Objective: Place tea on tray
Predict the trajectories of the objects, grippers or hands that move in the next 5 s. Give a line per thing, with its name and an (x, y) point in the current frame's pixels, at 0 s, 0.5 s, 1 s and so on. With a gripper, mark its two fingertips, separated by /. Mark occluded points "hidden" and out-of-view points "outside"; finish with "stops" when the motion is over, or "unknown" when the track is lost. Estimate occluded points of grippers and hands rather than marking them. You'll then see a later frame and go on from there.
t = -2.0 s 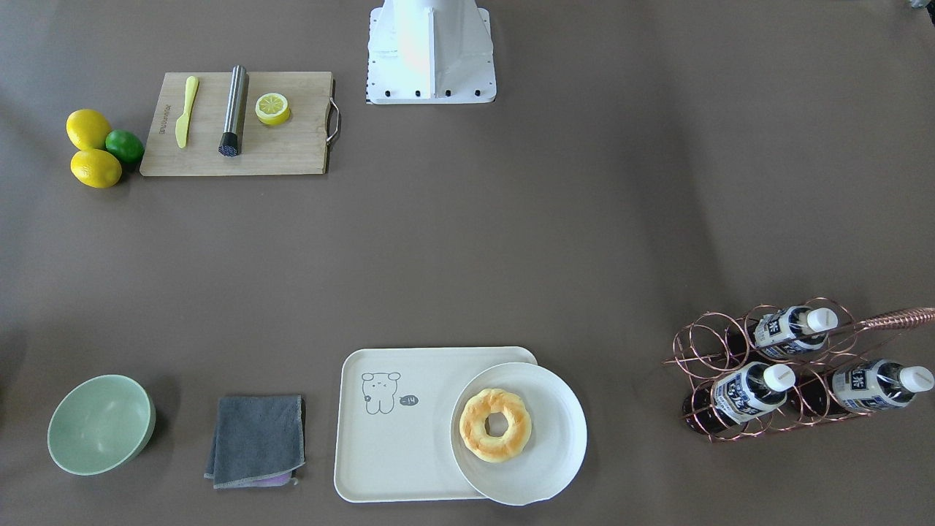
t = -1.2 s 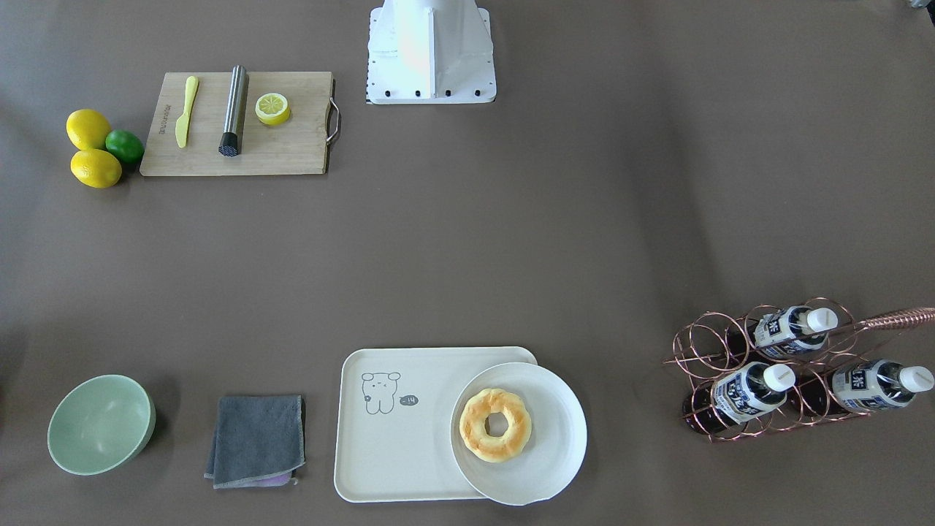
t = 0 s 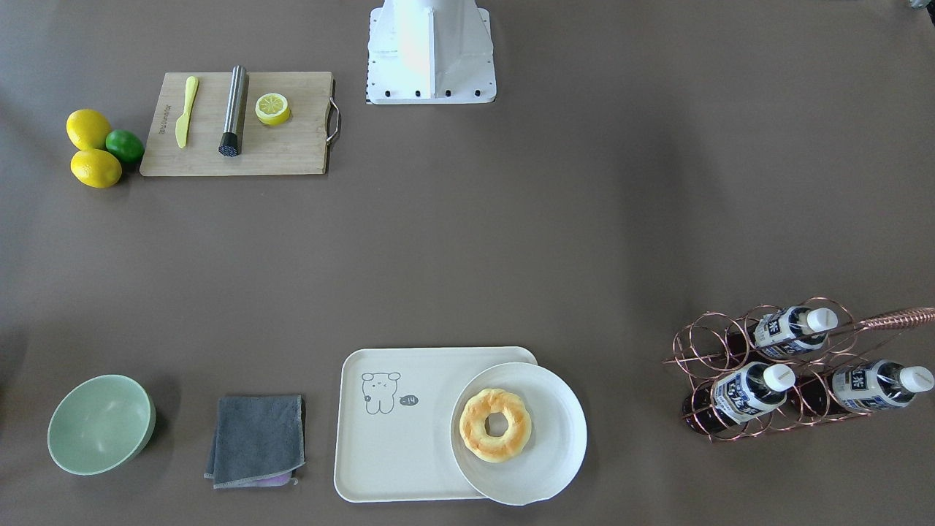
dark tea bottle with white cap: (782, 333) (782, 333) (782, 333) (782, 333) (782, 333) (782, 333) (782, 333) (782, 333) (786, 332) (789, 332) (801, 312)
robot's left gripper: outside (927, 258)/(863, 240) (882, 292)/(818, 285) (837, 310)/(774, 306) (838, 316)/(775, 311) (837, 321)/(775, 316) (850, 325)/(787, 320) (852, 327)/(789, 323) (833, 332)/(801, 329) (837, 332)/(813, 330) (874, 319)/(848, 316)

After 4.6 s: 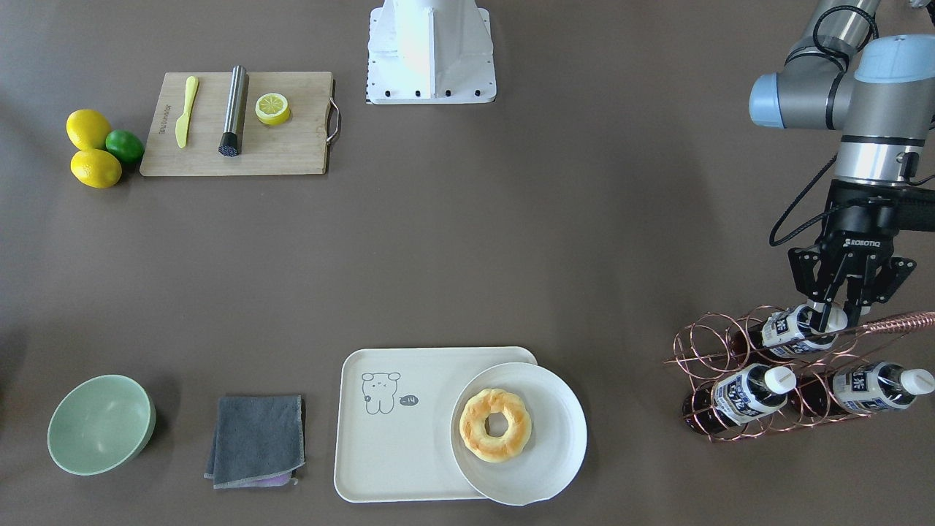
dark tea bottle with white cap: (789, 332) (803, 309) (815, 286) (715, 267) (574, 250) (507, 232) (440, 215) (428, 211) stops
robot's left gripper: (841, 332)/(816, 330) (878, 315)/(851, 312) (898, 281)/(870, 276) (812, 256)/(783, 247) (579, 231)/(554, 221) (457, 192)/(436, 184) (436, 190)/(416, 183) (434, 189)/(414, 182) (447, 180)/(398, 159) (537, 194)/(475, 167) (749, 209)/(690, 189)

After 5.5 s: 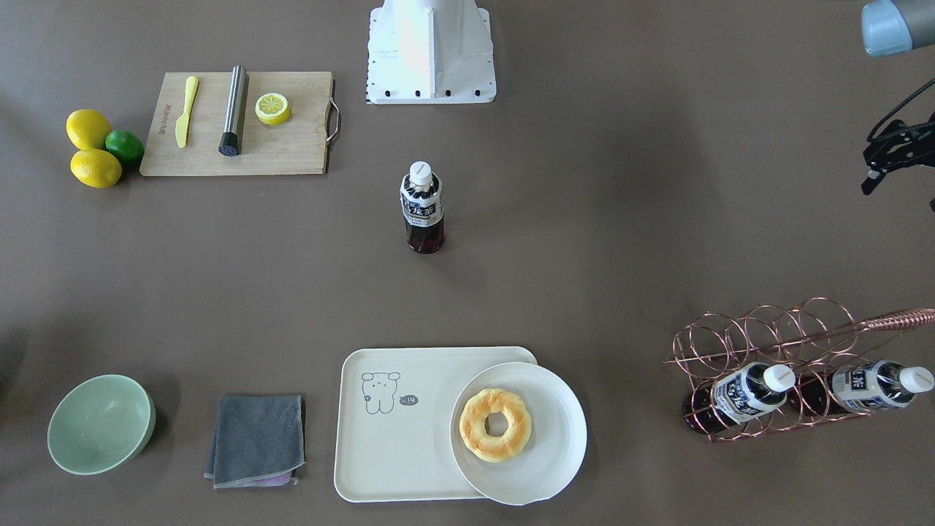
dark tea bottle with white cap: (424, 210) (424, 210) (424, 210) (424, 210) (424, 210) (424, 210) (424, 210) (424, 210) (420, 220) (402, 263) (386, 306)
robot's left gripper: (929, 209)/(866, 192) outside/(929, 201) stops
robot's right gripper: outside (181, 208)/(117, 240) (386, 158)/(316, 180) (450, 163)/(384, 175) (462, 171)/(404, 178) (452, 177)/(400, 182) (447, 178)/(404, 183) (439, 183)/(403, 186) (435, 183)/(412, 185) (421, 200)/(398, 203) (397, 293)/(369, 294)

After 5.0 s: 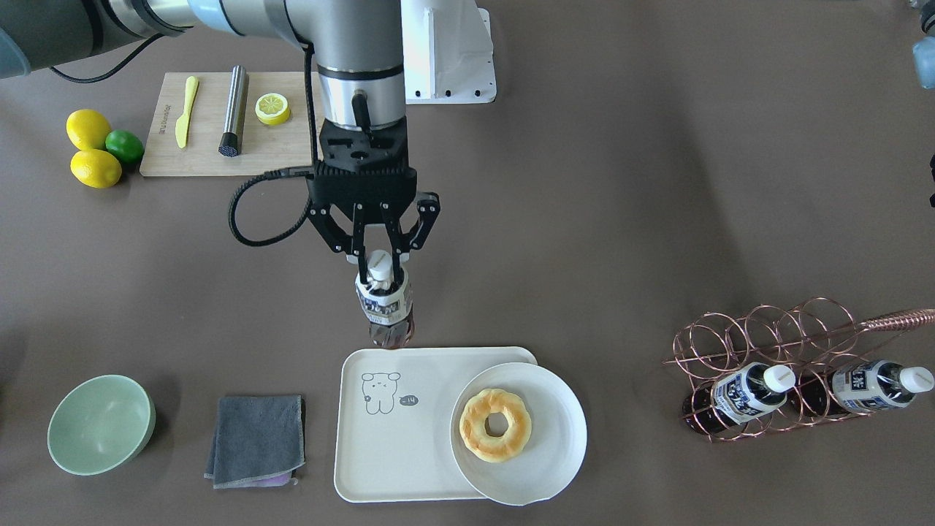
dark tea bottle with white cap: (386, 302) (388, 344) (390, 386) (392, 415) stops
robot's left gripper: outside/(934, 204) outside/(934, 202) outside outside outside outside/(934, 202) outside outside outside outside outside
robot's right gripper: (395, 280)/(368, 282) (407, 401)/(380, 401) (401, 413)/(374, 413) (403, 409)/(375, 410) (418, 404)/(344, 407) (322, 336)/(238, 338) (153, 251)/(79, 250) (9, 214)/outside outside outside outside

